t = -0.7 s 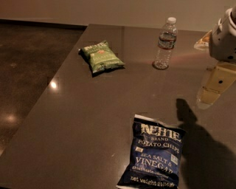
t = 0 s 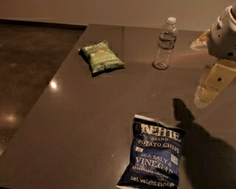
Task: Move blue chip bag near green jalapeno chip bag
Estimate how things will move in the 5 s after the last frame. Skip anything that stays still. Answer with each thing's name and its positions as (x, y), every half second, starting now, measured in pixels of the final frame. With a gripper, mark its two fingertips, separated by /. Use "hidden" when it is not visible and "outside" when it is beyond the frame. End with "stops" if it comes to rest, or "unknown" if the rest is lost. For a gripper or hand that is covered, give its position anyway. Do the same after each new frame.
blue chip bag: (155, 155) (155, 155) (155, 155) (155, 155) (155, 155) (155, 157) (155, 158) (138, 134) (122, 110) (107, 90) (96, 78)
robot gripper: (192, 47)/(199, 105) (183, 68)/(203, 133) (173, 88)/(206, 161) (163, 108)/(207, 182) (150, 127)/(203, 188) (150, 136)/(185, 180) (150, 145)/(168, 171) (137, 123)/(150, 143) (123, 101)/(131, 115) (111, 83)/(115, 93) (101, 72)/(103, 80)

